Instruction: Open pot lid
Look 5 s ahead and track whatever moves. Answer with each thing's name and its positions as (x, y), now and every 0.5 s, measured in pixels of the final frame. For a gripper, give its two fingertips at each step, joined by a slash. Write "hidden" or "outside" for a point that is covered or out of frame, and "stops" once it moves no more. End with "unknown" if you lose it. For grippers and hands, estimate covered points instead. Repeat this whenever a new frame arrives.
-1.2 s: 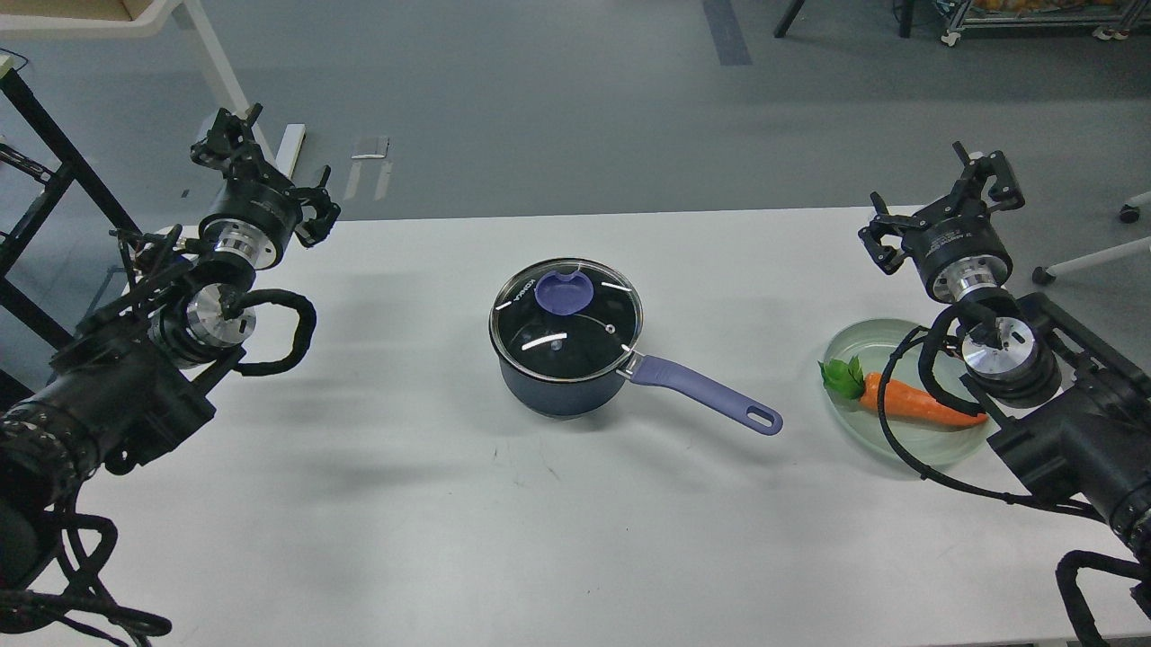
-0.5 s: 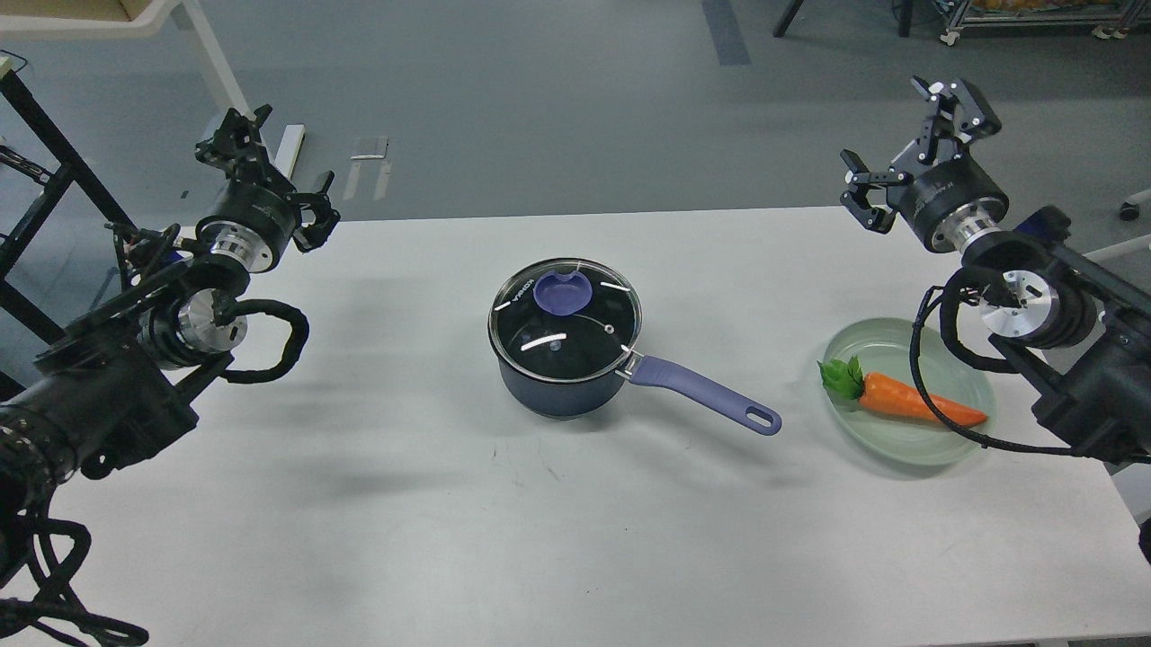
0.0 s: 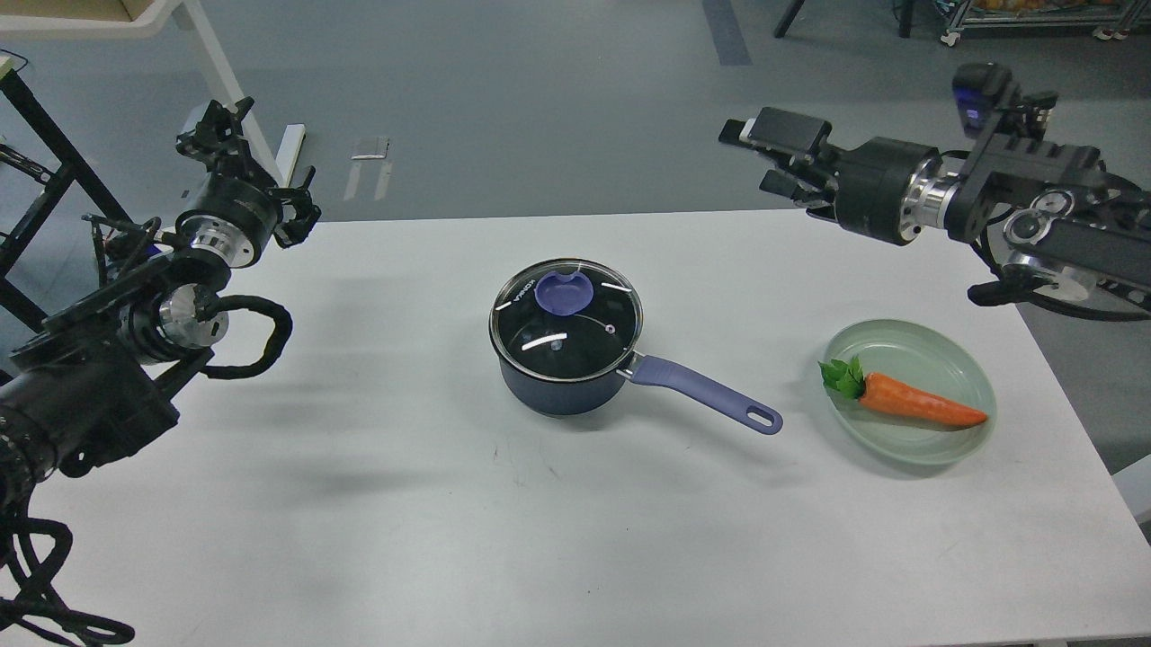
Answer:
glass lid with blue knob: (565, 318) (565, 318) (565, 318) (565, 318) (566, 317) (568, 313) (566, 312) (563, 313) (563, 313) (561, 309) (554, 298)
robot's left gripper: (243, 100)/(302, 162) (221, 89)/(282, 152) (236, 74)/(295, 140) (234, 74)/(293, 140) (289, 50)/(331, 123) (479, 62)/(459, 119) (594, 228)/(545, 190) (589, 297)/(547, 248) (599, 307)/(558, 261) (592, 294)/(562, 263) (590, 289)/(565, 263)
robot's right gripper: (729, 133)/(767, 179) (674, 339)/(720, 303) (681, 393)/(716, 359) (679, 408)/(704, 383) (684, 404)/(697, 391) (683, 398)/(696, 386) stops

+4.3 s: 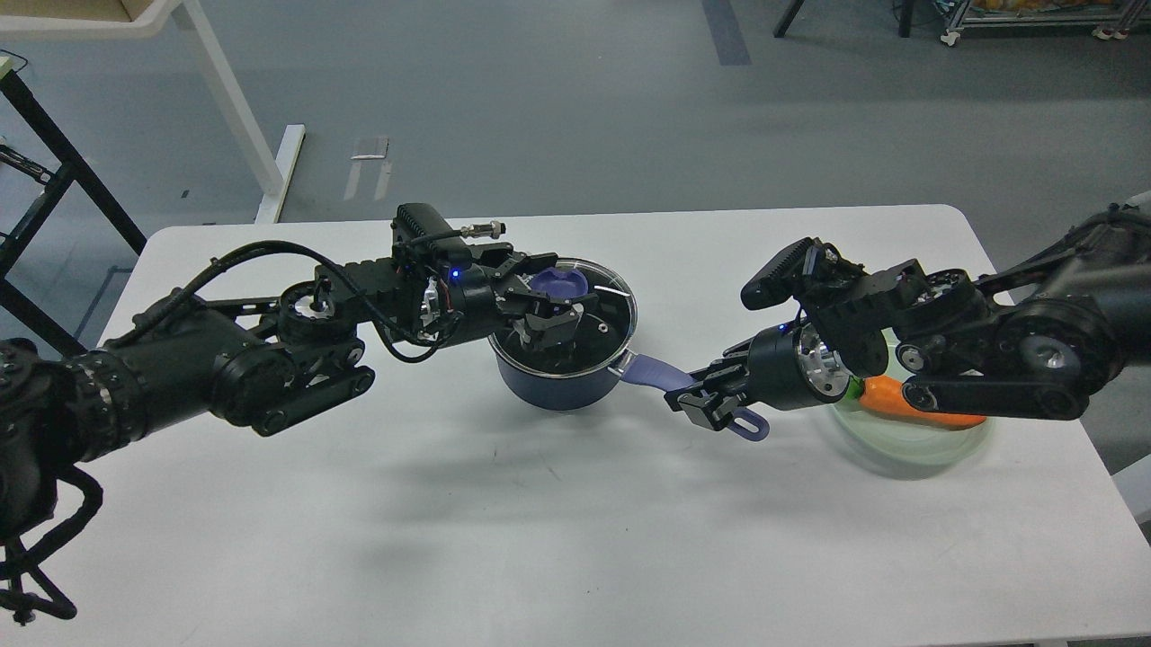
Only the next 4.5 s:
glass lid with blue knob: (563, 313) (556, 301) (549, 290) (414, 256) (296, 332) (282, 352) stops
robot's left gripper: (594, 296)/(560, 262) (591, 291)/(562, 262) (586, 278)/(563, 255) (421, 208)/(392, 191) (294, 309)/(262, 295) (300, 326)/(250, 309) (303, 304)/(243, 287) (233, 122)/(197, 163) (248, 61)/(273, 132) (263, 77)/(318, 141)
robot's right gripper: (677, 398)/(690, 386) (677, 398)/(690, 385) (678, 397)/(691, 384) (679, 397)/(692, 383) (680, 396)/(693, 383) (679, 397)/(694, 383) (675, 397)/(701, 372) (671, 317)/(723, 290) (802, 53)/(822, 106) (908, 57)/(860, 131)

